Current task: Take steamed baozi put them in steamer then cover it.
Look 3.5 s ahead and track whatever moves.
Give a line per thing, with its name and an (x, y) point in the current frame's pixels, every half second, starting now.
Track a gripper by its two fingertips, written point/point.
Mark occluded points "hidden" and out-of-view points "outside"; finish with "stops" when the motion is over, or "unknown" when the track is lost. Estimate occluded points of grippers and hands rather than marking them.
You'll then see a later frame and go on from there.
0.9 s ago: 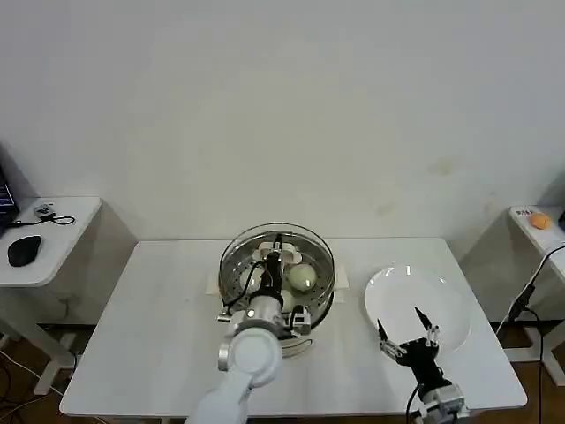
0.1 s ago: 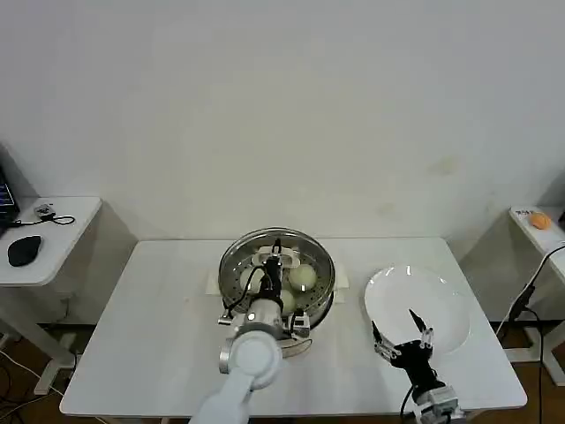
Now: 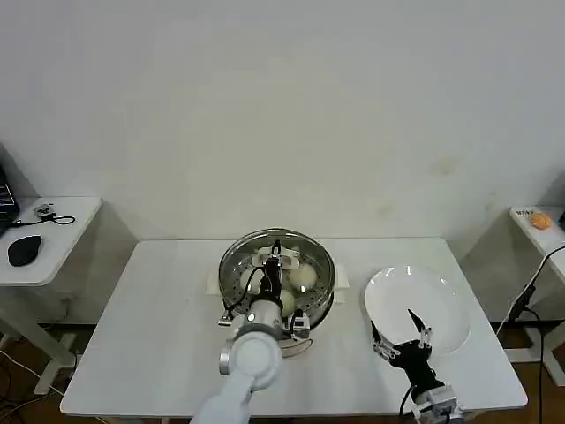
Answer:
robot's left gripper: (284, 244)/(284, 244) (289, 248)/(289, 248) (289, 238)/(290, 261) (283, 239)/(285, 262) (265, 243)/(273, 267) (180, 273)/(211, 290) (131, 311)/(168, 314) (121, 331)/(158, 330)
robot's right gripper: (375, 317)/(407, 308) (373, 317)/(404, 307) (370, 317)/(402, 308) (366, 320)/(397, 310) (367, 322)/(398, 312) (369, 326)/(401, 317) (365, 336)/(397, 328) (364, 341)/(396, 333)

